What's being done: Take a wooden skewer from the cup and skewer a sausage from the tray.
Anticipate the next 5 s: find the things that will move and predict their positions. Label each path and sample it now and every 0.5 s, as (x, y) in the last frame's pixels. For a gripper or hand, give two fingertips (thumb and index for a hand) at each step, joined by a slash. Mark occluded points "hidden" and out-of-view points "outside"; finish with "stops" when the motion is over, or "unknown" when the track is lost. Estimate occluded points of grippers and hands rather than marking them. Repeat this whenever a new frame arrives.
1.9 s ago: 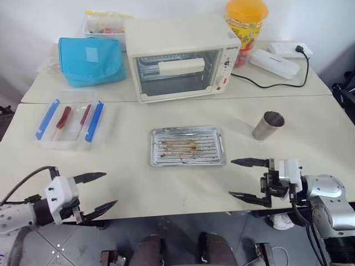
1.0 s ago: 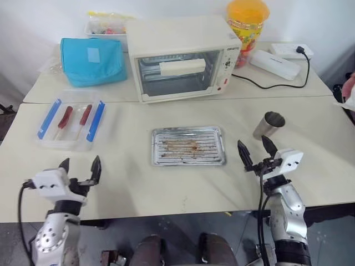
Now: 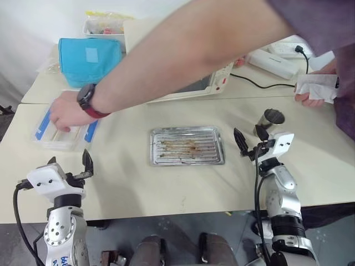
red sausage: hidden hidden hidden hidden hidden (65, 33) (250, 35) hidden hidden hidden hidden
red sausage: hidden hidden hidden hidden hidden (75, 28) (250, 37) hidden hidden hidden hidden
red sausage: hidden hidden hidden hidden hidden hidden (339, 48) hidden hidden hidden (341, 96)
wooden skewer: (59, 129) hidden hidden hidden hidden (94, 54) hidden hidden hidden hidden hidden
wooden skewer: (80, 127) hidden hidden hidden hidden (98, 54) hidden hidden hidden hidden hidden
clear plastic box with blue clips: (69, 120) (68, 120) (69, 121) (70, 121) (72, 121) (73, 120) (73, 120) (73, 120) (73, 120) (75, 120) (78, 119)
white paper tissue: (317, 88) (312, 100) (313, 101) (314, 101) hidden hidden (341, 57) hidden hidden hidden (343, 91)
left gripper: (55, 156)/(85, 149) (75, 154)/(104, 149) (82, 153)/(110, 150) (90, 152)/(116, 151) (92, 148)/(119, 148) (93, 144)/(119, 144) (95, 141)/(121, 141) (94, 143)/(120, 144) (91, 149)/(118, 150) (93, 156)/(120, 158) (100, 150)/(127, 153)
right gripper: (234, 128)/(256, 125) (236, 135)/(257, 130) (236, 137)/(258, 133) (236, 139)/(259, 135) (235, 138)/(258, 133) (235, 138)/(258, 133) (233, 133)/(256, 129) (234, 134)/(256, 128) (236, 141)/(259, 135) (235, 151)/(258, 141) (244, 153)/(268, 144)
human hand (bare wrist) on the left: (302, 79)/(295, 97) (301, 90)/(294, 107) (302, 91)/(294, 107) (304, 91)/(294, 107) outside outside (347, 54)/(333, 63) outside outside outside (337, 100)/(336, 104)
human hand (with watch) on the right: (60, 121)/(51, 119) (60, 132)/(49, 137) (62, 132)/(52, 137) (65, 131)/(56, 137) (78, 107)/(72, 114) (99, 65)/(96, 74) outside outside outside outside outside

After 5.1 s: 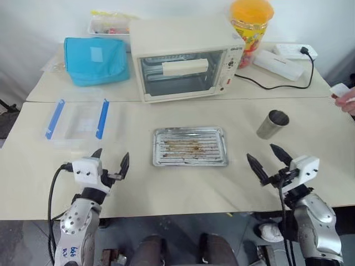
red sausage: hidden hidden (321, 34) (305, 43) (200, 131) (192, 148) (196, 156) stops
red sausage: hidden hidden (318, 33) (302, 45) (197, 130) (189, 143) (190, 146) stops
red sausage: (341, 96) (334, 73) (320, 30) (305, 40) hidden hidden (188, 134) (190, 136) stops
wooden skewer: hidden hidden hidden hidden hidden hidden hidden hidden hidden (276, 104) (271, 119)
wooden skewer: hidden hidden hidden hidden hidden hidden hidden hidden hidden (280, 97) (292, 110)
wooden skewer: hidden hidden hidden hidden hidden hidden hidden hidden hidden (281, 103) (272, 118)
white paper tissue: (343, 91) (336, 72) (323, 40) (318, 42) (207, 129) (195, 138) (202, 126) (241, 93) (328, 59) (353, 61) (351, 65)
left gripper: (102, 148)/(128, 152) (101, 150)/(127, 152) (103, 146)/(128, 148) (101, 148)/(126, 150) (97, 143)/(123, 145) (97, 144)/(122, 146) (97, 145)/(122, 146) (97, 146)/(123, 147) (99, 148)/(123, 150) stops
right gripper: (247, 154)/(270, 144) (249, 150)/(274, 140) (241, 158)/(266, 149) (233, 159)/(258, 151) (235, 161)/(260, 154) (232, 158)/(256, 149) (230, 161)/(254, 152) (230, 165)/(254, 156) (231, 169)/(255, 161) stops
human hand (bare wrist) on the left: (337, 100)/(336, 104) (332, 79)/(327, 81) (329, 44)/(308, 38) (300, 60)/(291, 53) (202, 136)/(185, 126) (193, 142)/(176, 136) (192, 123)/(185, 117) (233, 81)/(233, 71) (322, 61)/(317, 71) (352, 73)/(349, 68) (351, 74)/(345, 69)
human hand (with watch) on the right: outside outside outside outside outside outside outside outside outside (279, 108)/(271, 110) (286, 116)/(270, 117)

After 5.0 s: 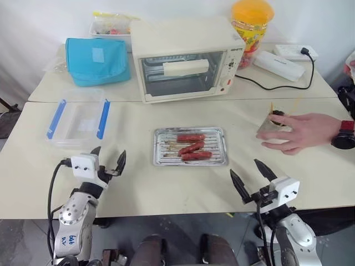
wooden skewer: (292, 110) (282, 124) stops
wooden skewer: (272, 118) (271, 117) (271, 117) (271, 117) (271, 117) (274, 116) (277, 115) (272, 126) stops
left gripper: (101, 146)/(125, 150) (103, 148)/(127, 154) (108, 152)/(130, 161) (110, 173)/(130, 191) (108, 167)/(129, 184) (109, 167)/(130, 181) (110, 164)/(131, 177) (113, 161)/(134, 175) stops
right gripper: (230, 169)/(254, 159) (228, 170)/(251, 159) (226, 171)/(247, 157) (218, 173)/(233, 153) (217, 176)/(231, 155) (218, 178)/(233, 157) (219, 180)/(235, 159) (220, 181)/(236, 161) stops
human hand (bare wrist) on the left: (351, 74)/(345, 69) outside outside outside outside outside outside (288, 79)/(278, 82) (215, 30)/(190, 15) (225, 34)/(206, 22) (226, 36)/(197, 13)
human hand (with watch) on the right: (286, 116)/(270, 117) (292, 120)/(277, 117) (347, 171)/(332, 167) outside outside (328, 120)/(318, 122) (298, 120)/(287, 124) (303, 135)/(284, 137) (239, 44)/(222, 54) (236, 45)/(213, 64) (229, 47)/(209, 65)

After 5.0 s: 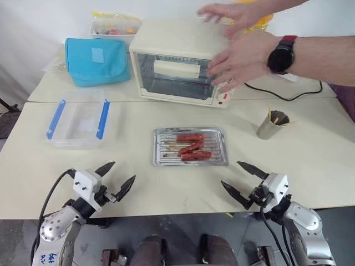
red sausage: (191, 147) (191, 147) (191, 147) (191, 147) (191, 147) (178, 146) (162, 145) stops
wooden skewer: (270, 120) hidden hidden (270, 120) (275, 124) (283, 133) (287, 137) stops
wooden skewer: (282, 124) hidden hidden (282, 124) (287, 131) (297, 140) (301, 145) stops
wooden skewer: (272, 126) hidden hidden (272, 126) (277, 131) (285, 139) (288, 144) stops
steel cup: (273, 125) (273, 125) (273, 125) (273, 125) (278, 129) (286, 137) (290, 142) stops
snack jar with orange lid: (250, 32) (250, 32) (250, 32) (250, 32) (250, 32) (250, 32) (250, 32) (250, 32) (248, 32) (225, 22) (127, 24)
white bin holding a plastic bag: (115, 32) (115, 32) (115, 32) (115, 32) (115, 32) (115, 32) (115, 32) (115, 32) (146, 24) hidden (263, 22)
right gripper: (221, 181)/(237, 162) (221, 182)/(237, 163) (221, 183)/(237, 163) (221, 183)/(237, 163) (221, 182)/(236, 163) (221, 181)/(238, 162) (221, 178)/(239, 161) (219, 179)/(235, 159) (218, 184)/(231, 161) (218, 187)/(230, 162) (226, 186)/(239, 162)
human hand (bare wrist) on the left: (226, 36)/(197, 13) (220, 39)/(192, 24) (213, 43)/(187, 36) (216, 40)/(198, 28) (205, 140)/(192, 138) (236, 107)/(227, 104) (280, 57)/(271, 58) (161, 22)/(146, 22) (181, 19)/(175, 8) (214, 16)/(206, 8) (118, 8)/(109, 4)
human hand (with watch) on the right: (229, 47)/(209, 65) (171, 73)/(152, 85) (114, 100)/(96, 104) (286, 133)/(267, 140) (289, 132)/(266, 136) (296, 142)/(273, 144) (300, 147)/(275, 149) (349, 135)/(344, 140) (263, 13)/(256, 3) outside (306, 8)/(299, 34)

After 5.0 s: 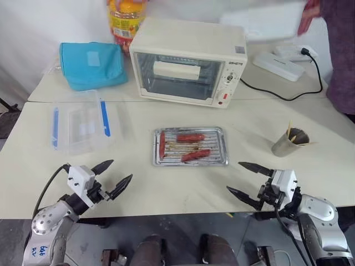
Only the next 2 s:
white bin holding a plastic bag: (263, 22) (255, 58) (257, 62) stops
left gripper: (114, 160)/(133, 174) (117, 162)/(137, 176) (121, 160)/(140, 175) (124, 159)/(142, 176) (126, 159)/(144, 177)
right gripper: (226, 186)/(239, 162) (227, 193)/(239, 169) (232, 200)/(243, 176) (235, 208)/(246, 182) (236, 209)/(247, 183)
human hand (with watch) on the right: (306, 8)/(299, 34) (274, 53)/(273, 69) outside outside outside

